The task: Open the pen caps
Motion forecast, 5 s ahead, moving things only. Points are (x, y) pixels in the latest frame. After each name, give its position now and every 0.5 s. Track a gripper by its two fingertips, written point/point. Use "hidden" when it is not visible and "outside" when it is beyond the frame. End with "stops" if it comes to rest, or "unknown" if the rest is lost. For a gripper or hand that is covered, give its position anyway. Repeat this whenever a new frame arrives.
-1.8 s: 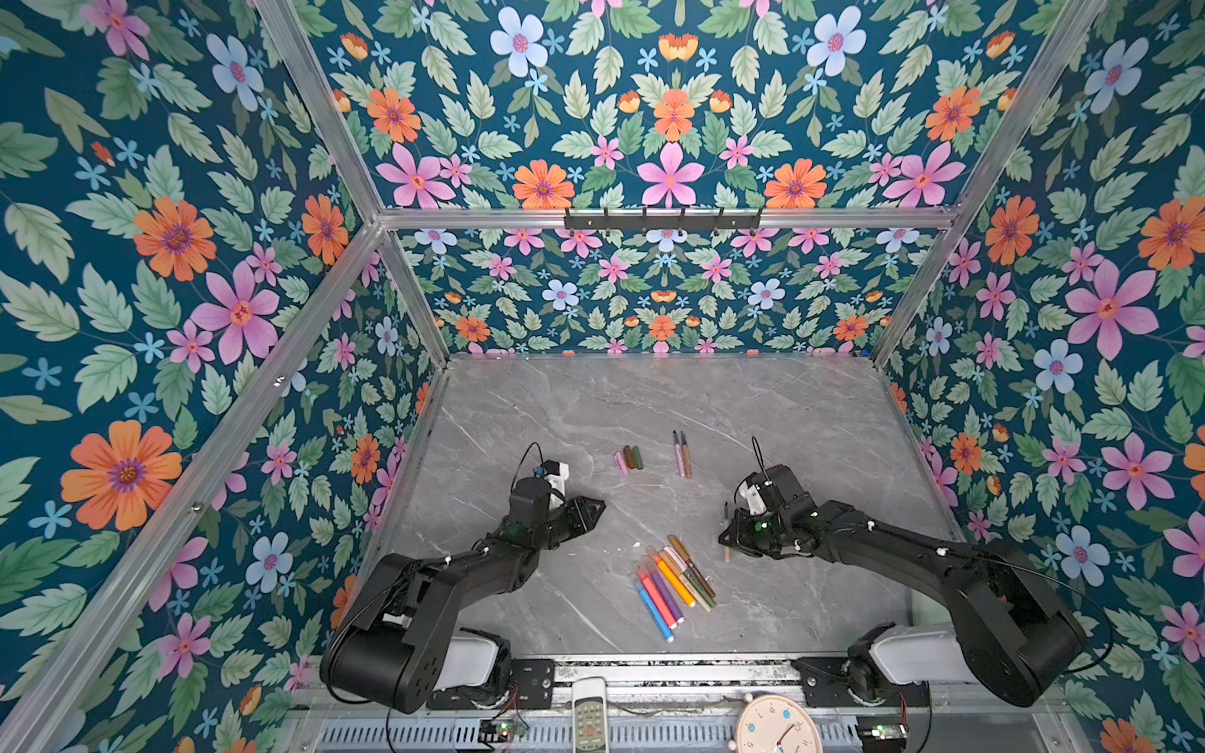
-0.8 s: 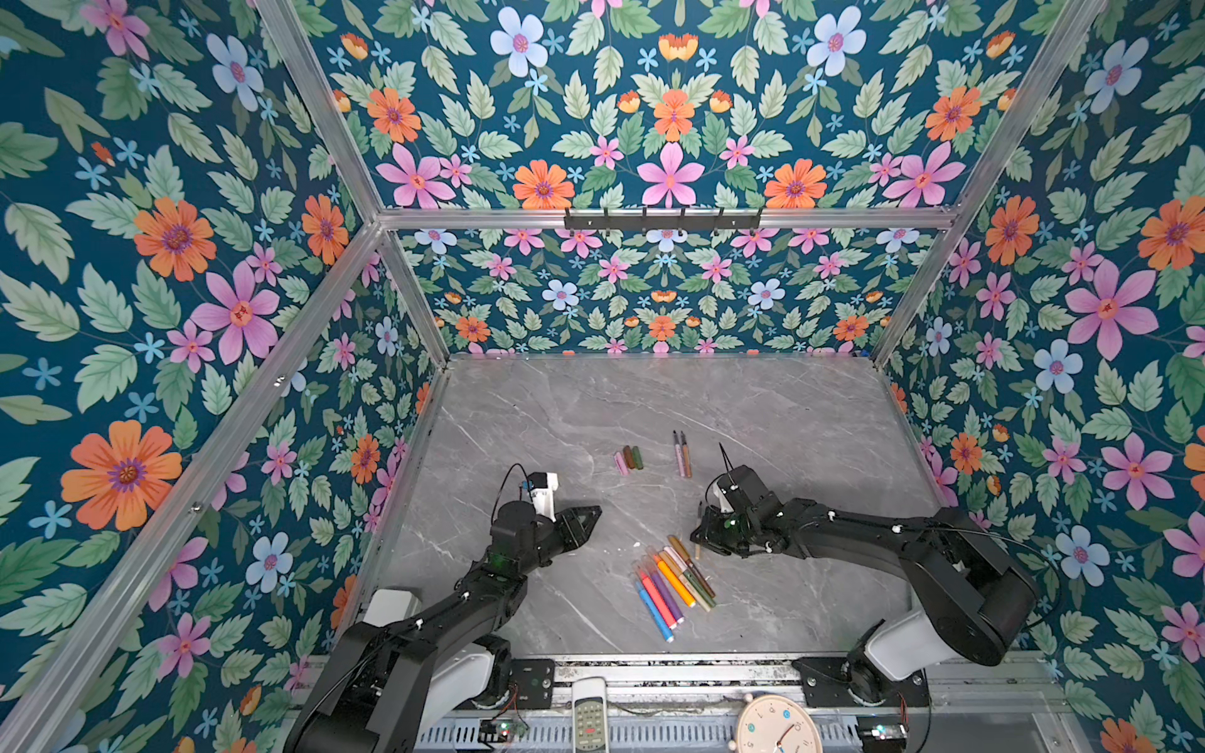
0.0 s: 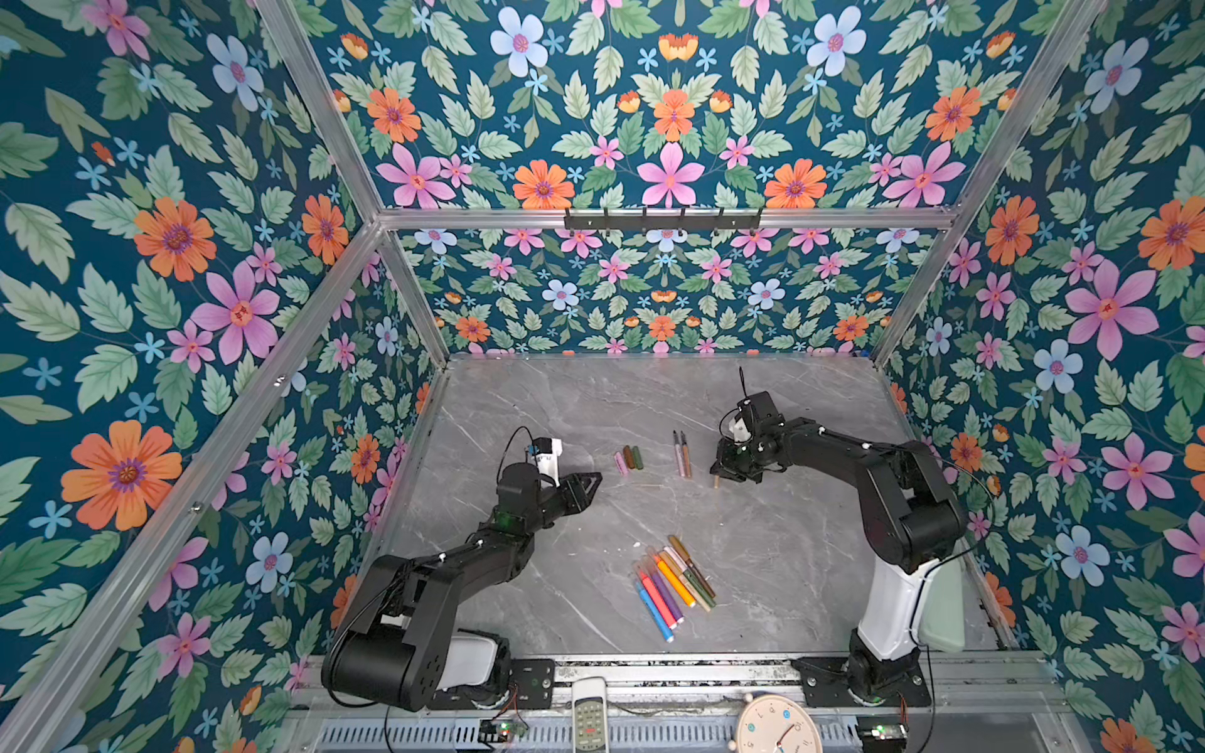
tan pen body: (716, 467) (713, 458) (700, 454) (685, 454) stops
brown pen: (693, 567) (693, 567) (693, 567) (693, 567) (693, 567) (693, 567) (692, 567) (684, 541) (671, 527) stops
brown pen cap: (678, 548) (678, 548) (678, 548) (678, 548) (678, 548) (678, 548) (678, 548) (676, 521) (664, 507) stops
robot's left gripper: (591, 479)/(601, 476) (591, 477)/(600, 474) (593, 479)/(602, 476) (593, 479)/(602, 476) (592, 480)/(600, 477) (592, 479)/(600, 476) (591, 479)/(599, 476) (621, 485)/(632, 480) (652, 491)/(661, 484) (666, 493)/(668, 492) (669, 488)/(671, 487)
robot's right gripper: (712, 470)/(715, 472) (707, 459)/(710, 461) (701, 456)/(709, 461) (701, 456)/(707, 461) (695, 498)/(702, 500) (705, 584)/(716, 582) (702, 586)/(713, 584) (700, 556)/(704, 556) (665, 545)/(669, 545) (665, 545)/(669, 545) (666, 537)/(673, 536)

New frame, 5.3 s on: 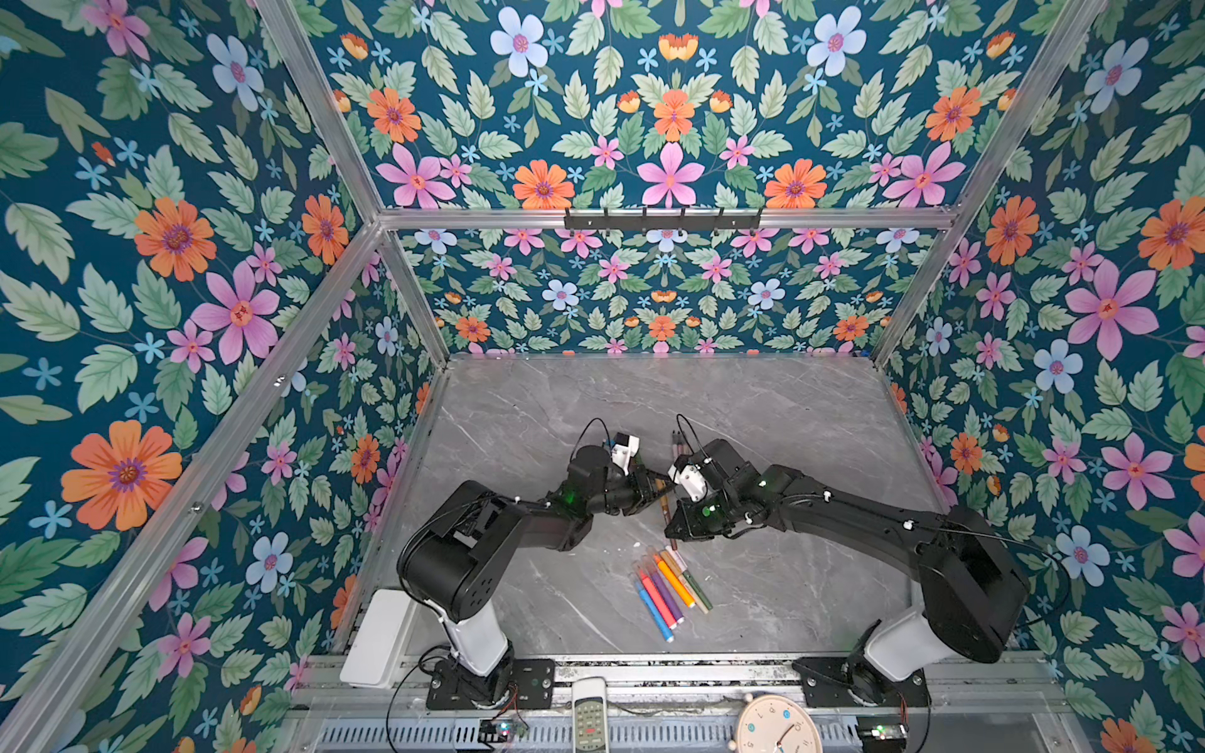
brown pen: (670, 521) (690, 548) (713, 537) (737, 525) (737, 521) (731, 502) (720, 475) (705, 461) (691, 459) stops
brown pen cap: (663, 497) (622, 435) (604, 451) (586, 467) (596, 469) (605, 469) (608, 469) (609, 468) (613, 465) stops
robot's left gripper: (673, 480)/(674, 478) (618, 424)/(620, 422) (581, 464)/(584, 462) (589, 463)/(592, 461) (593, 462)/(602, 456) (602, 465)/(609, 459) (603, 462)/(609, 456) (593, 471)/(599, 466) (608, 476)/(614, 471) (614, 474)/(620, 469) (601, 467)/(607, 463)
robot's right gripper: (669, 537)/(671, 537) (687, 572)/(690, 572) (737, 537)/(740, 538) (735, 533)/(737, 534) (734, 533)/(736, 535) (728, 508)/(730, 510) (717, 476)/(719, 477) (707, 468)/(710, 470) (705, 469)/(714, 475) (707, 471)/(714, 475) (692, 559)/(701, 557)

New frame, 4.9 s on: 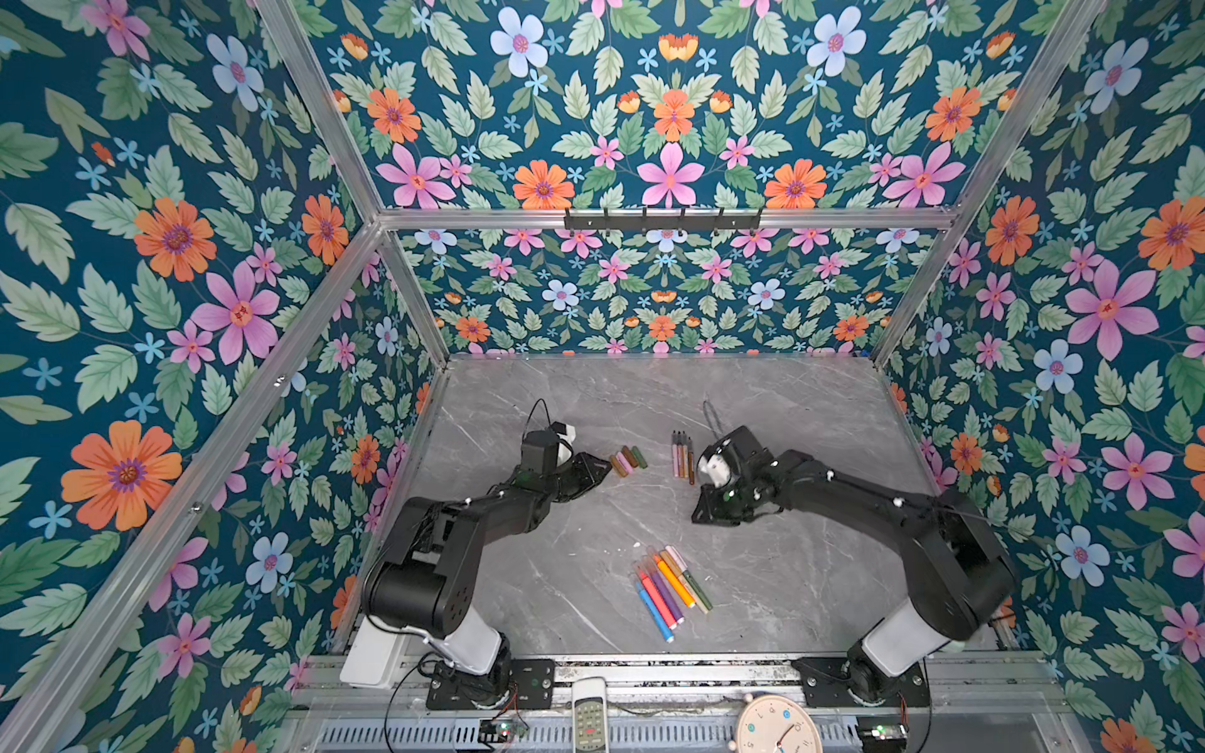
green pen: (691, 580) (691, 579) (692, 570) (689, 536) (680, 517) (679, 513) (676, 510) (677, 512) (686, 521) (726, 495) (727, 470)
pale pink pen cap: (674, 557) (675, 557) (680, 555) hidden (676, 493) (676, 489) (674, 484) (676, 481) (660, 463) (610, 470) (604, 478)
robot's left gripper: (605, 470)/(611, 466) (601, 479)/(608, 475) (610, 487)/(617, 482) (633, 478)/(639, 474) (656, 484)/(663, 480) (666, 483)/(673, 479) (675, 483)/(681, 479) (680, 479)/(683, 478) (654, 433)/(656, 431) (610, 466)/(612, 464) (609, 472)/(611, 470)
robot's right gripper: (694, 519)/(701, 520) (699, 592)/(710, 589) (692, 590)/(701, 588) (687, 542)/(691, 541) (674, 529)/(678, 529) (679, 524)/(683, 524) (671, 521)/(674, 521) (672, 521)/(681, 521) (671, 552)/(674, 552) (726, 503)/(730, 504) (717, 468)/(720, 470)

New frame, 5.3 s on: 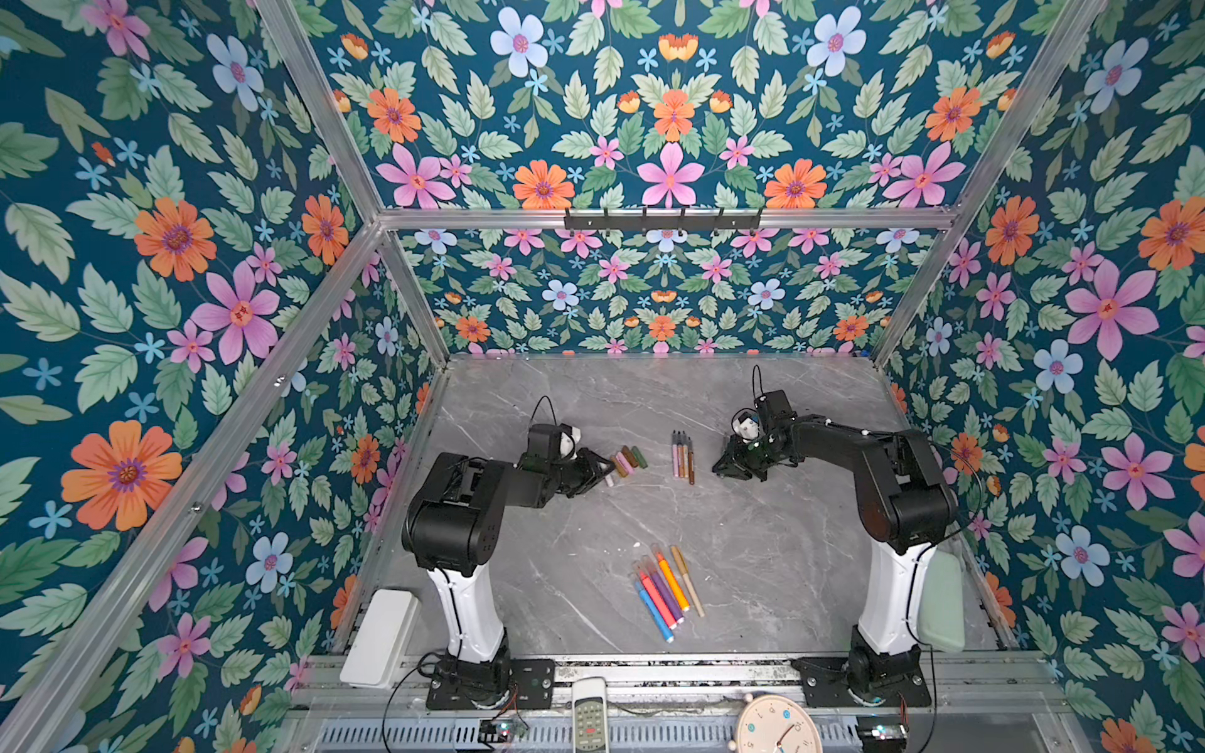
robot's left gripper: (607, 472)/(613, 466) (605, 474)/(612, 467) (606, 473)/(612, 466) (606, 474)/(611, 468) (597, 491)/(603, 486) (587, 504)/(594, 501) (581, 513)/(589, 511) (580, 515)/(588, 512) (581, 519)/(589, 516) (577, 513)/(587, 510) (582, 504)/(593, 503)
robot's right gripper: (715, 469)/(717, 471) (713, 470)/(715, 472) (710, 470)/(712, 472) (706, 469)/(712, 473) (708, 470)/(714, 474) (707, 519)/(716, 520) (725, 579)/(734, 579) (705, 595)/(716, 593) (697, 606)/(706, 603) (703, 601)/(707, 600) (665, 573)/(669, 572)

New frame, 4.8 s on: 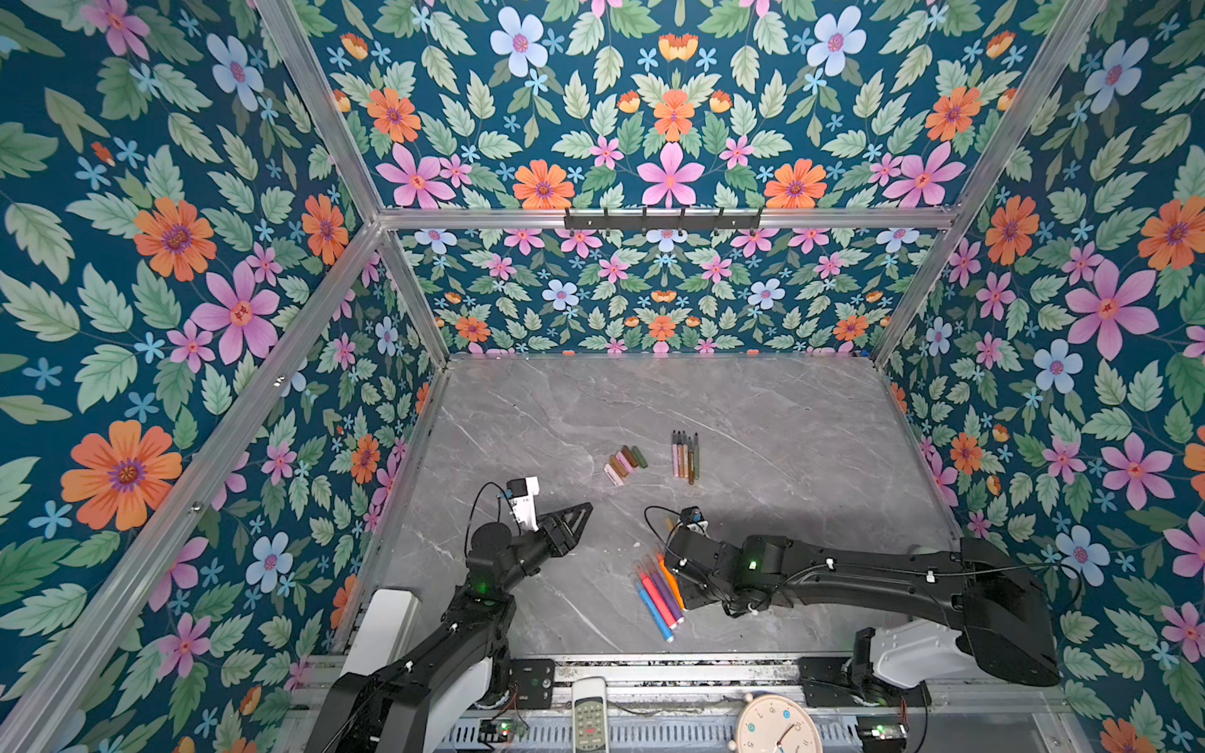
beige pen: hidden (619, 537) (612, 537) (605, 537) (600, 534) (612, 556) (653, 568) (730, 546) (761, 538) stops
tan pen cap: hidden (612, 512) (603, 513) (594, 515) (589, 514) (592, 501) (590, 482) (594, 477) (602, 474) stops
robot's left gripper: (580, 509)/(590, 507) (584, 504)/(594, 503) (587, 511)/(596, 509) (594, 514)/(601, 512) (601, 510)/(602, 510) (601, 513)/(603, 513) (599, 485)/(601, 484) (596, 481)/(599, 479) (609, 483)/(612, 481) (607, 483)/(617, 476) (599, 485)/(608, 477)
robot's right gripper: (687, 582)/(691, 580) (630, 558)/(633, 557) (618, 555)/(621, 553) (612, 558)/(615, 556) (607, 556)/(620, 549) (603, 555)/(606, 554) (652, 586)/(655, 585) (752, 545)/(755, 545) (754, 556)/(758, 556) (753, 558)/(757, 558) (744, 555)/(748, 555)

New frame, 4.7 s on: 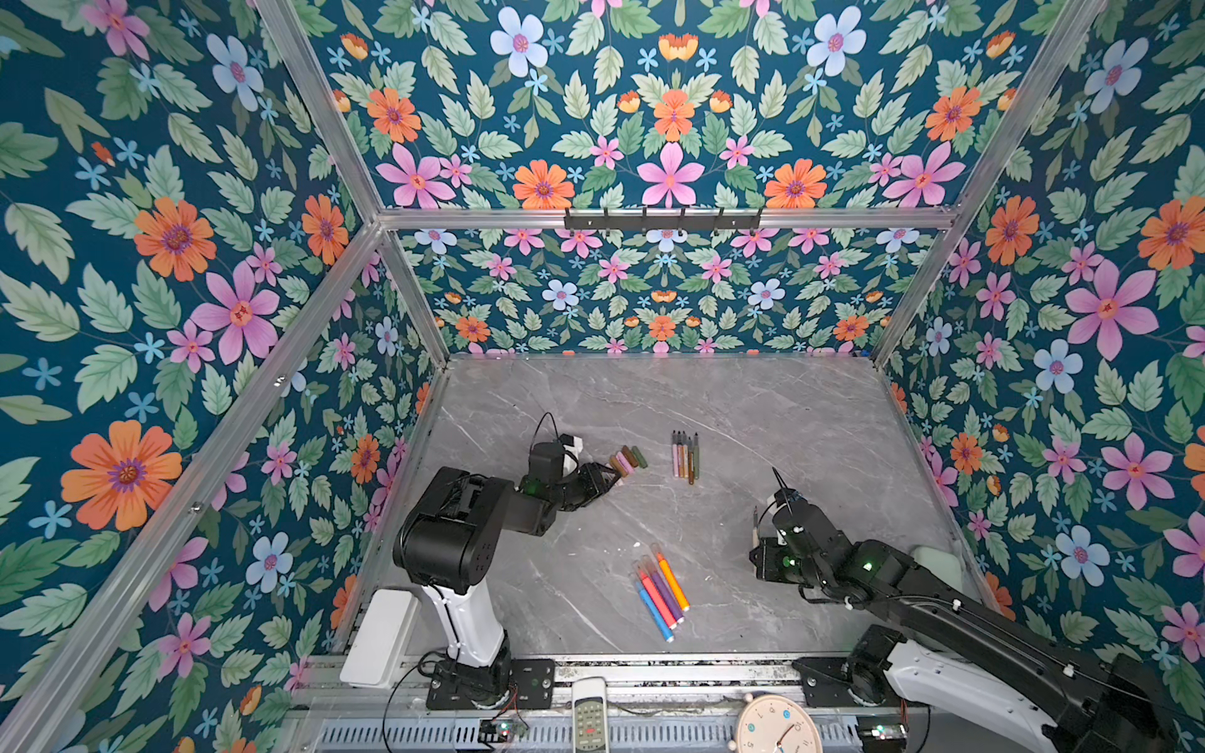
beige pen: (755, 537) (751, 535) (753, 538) (761, 544) (751, 534) (734, 495) (720, 462) (708, 461) stops
robot's left gripper: (607, 483)/(618, 476) (593, 485)/(604, 474) (599, 486)/(613, 471) (609, 486)/(620, 470) (589, 495)/(602, 483) (584, 500)/(599, 492) stops
robot's right gripper: (751, 557)/(754, 557) (743, 554)/(747, 554) (748, 558)/(752, 558) (755, 564)/(759, 564) (749, 560)/(753, 561) (725, 493)/(728, 494) (716, 471)/(719, 472) (701, 465)/(715, 472) (701, 467)/(714, 474) (704, 466)/(717, 473) (697, 552)/(714, 551)

